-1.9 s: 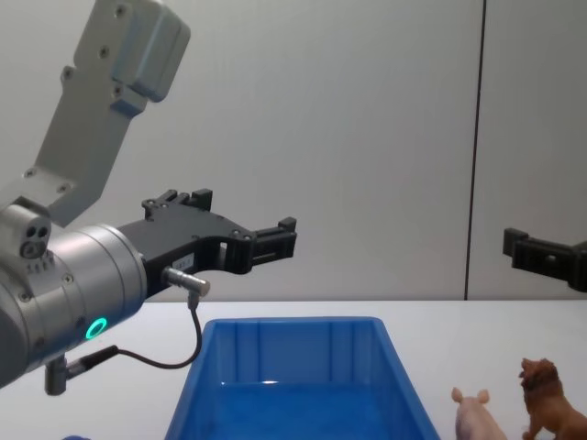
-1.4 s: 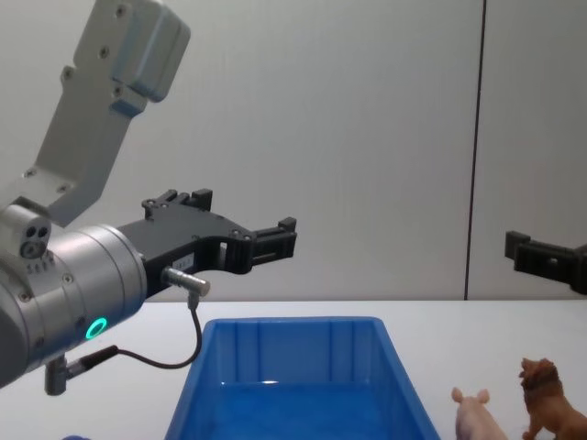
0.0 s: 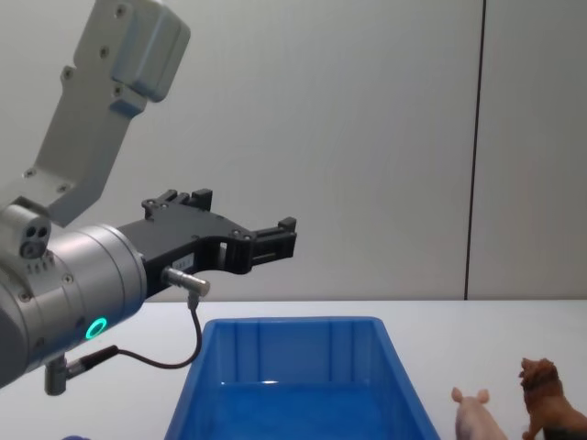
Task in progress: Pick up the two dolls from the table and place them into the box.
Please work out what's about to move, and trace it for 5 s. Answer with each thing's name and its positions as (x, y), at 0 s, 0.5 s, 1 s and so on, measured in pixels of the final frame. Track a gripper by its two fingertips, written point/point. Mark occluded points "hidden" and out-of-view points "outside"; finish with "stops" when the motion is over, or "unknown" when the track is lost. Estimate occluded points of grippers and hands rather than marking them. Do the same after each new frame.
brown toy lion: (556, 409) (538, 368) (521, 327) (486, 304) (380, 352) (273, 400) stops
pink toy pig: (479, 425) (479, 425) (479, 425) (479, 425) (479, 425) (479, 425) (479, 425) (479, 425) (479, 425) (475, 423) (471, 410)
right gripper: (550, 438)/(585, 409) (534, 395)/(567, 372) (518, 351)/(547, 335) (486, 316)/(515, 304) (392, 312)/(434, 296) (299, 308)/(353, 287) (350, 348)/(411, 324) (401, 388)/(469, 362) (452, 428)/(526, 400) (458, 435)/(508, 415) (462, 429)/(492, 417)

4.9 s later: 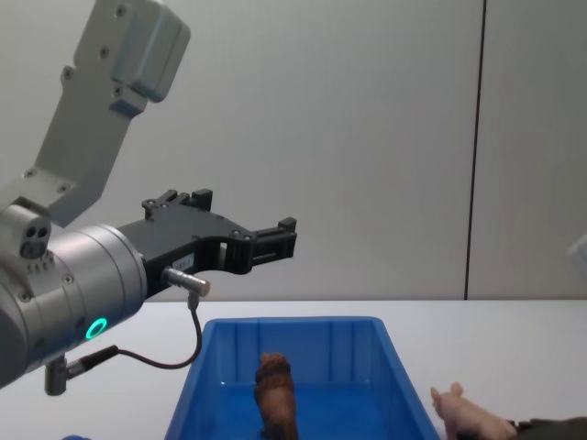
brown toy lion: (276, 400) (276, 400) (276, 400) (261, 410) (239, 424) stops
pink toy pig: (471, 421) (471, 366) (403, 337) (337, 396) (323, 426) stops
left gripper: (205, 197)/(289, 225) (205, 197)/(289, 225) (205, 197)/(289, 225) (205, 197)/(289, 225) (205, 197)/(289, 225) (205, 198)/(288, 226) (164, 211)/(251, 243) (79, 276)/(175, 305) (39, 351)/(138, 373) (13, 425)/(112, 438) (30, 424)/(111, 437)
right gripper: (462, 438)/(493, 428) (461, 383)/(491, 371) (395, 313)/(431, 300) (326, 290)/(382, 272) (335, 288)/(405, 263) (407, 286)/(476, 258) (435, 291)/(503, 260) (444, 292)/(512, 261) stops

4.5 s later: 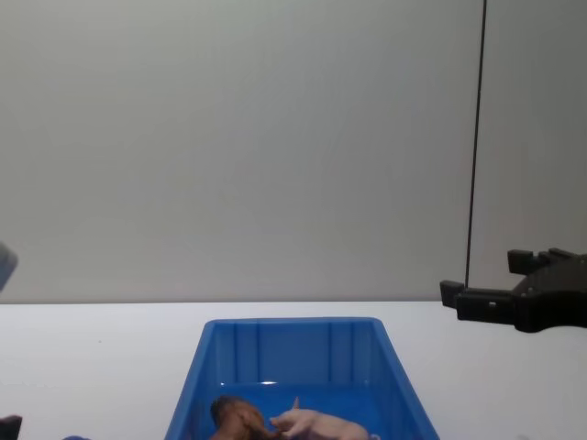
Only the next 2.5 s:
round blue toy: (76, 438) (77, 436) (78, 432) (126, 424) (206, 413) (285, 402)
left gripper: (13, 425)/(112, 438) (30, 424)/(111, 437) (48, 423)/(110, 435) (105, 379)/(163, 395) (187, 305)/(253, 330) (270, 232)/(343, 265)

